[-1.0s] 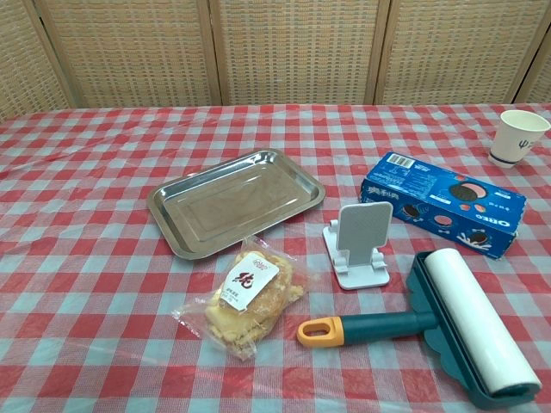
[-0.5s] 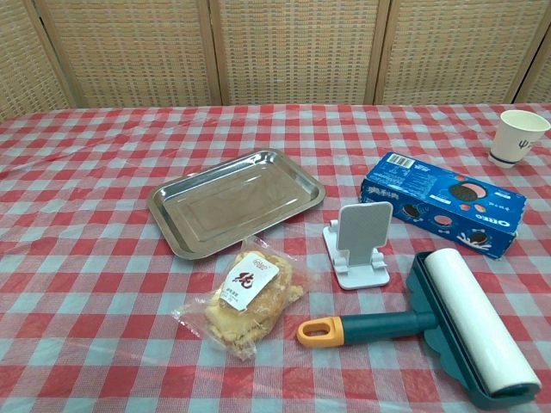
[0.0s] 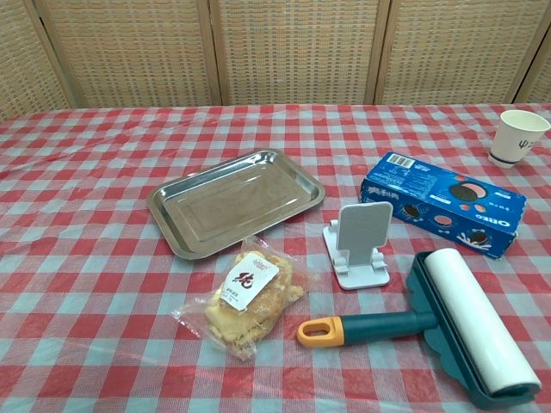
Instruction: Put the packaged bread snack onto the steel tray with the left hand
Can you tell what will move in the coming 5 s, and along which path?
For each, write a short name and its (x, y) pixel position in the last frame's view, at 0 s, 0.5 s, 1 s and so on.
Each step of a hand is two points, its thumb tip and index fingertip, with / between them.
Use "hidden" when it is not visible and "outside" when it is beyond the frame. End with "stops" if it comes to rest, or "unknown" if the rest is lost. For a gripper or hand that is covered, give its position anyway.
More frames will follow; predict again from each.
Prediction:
packaged bread snack: (247, 298) (247, 298) (247, 298) (247, 298) (247, 298) (247, 298) (239, 299) (224, 235) (193, 167) (198, 177) (204, 201)
five-fingered robot hand: outside outside (62, 281)/(145, 164) (140, 291)/(223, 190) (192, 315)/(277, 228) (200, 322)/(280, 248) (206, 316)/(271, 260) (196, 251)/(251, 195) (167, 181)/(211, 131) (177, 178)/(218, 129) (171, 179)/(217, 118)

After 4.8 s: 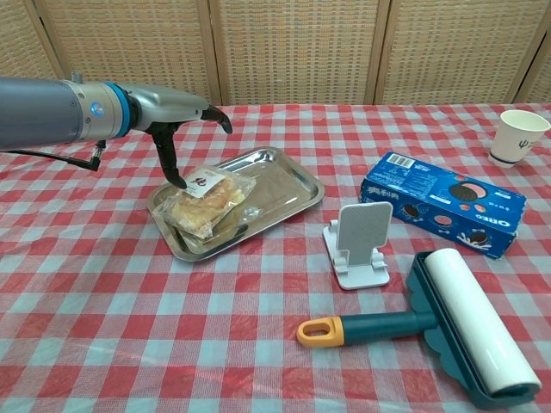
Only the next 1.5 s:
five-fingered robot hand: (185, 187)/(230, 132) (151, 167)/(199, 97) outside outside

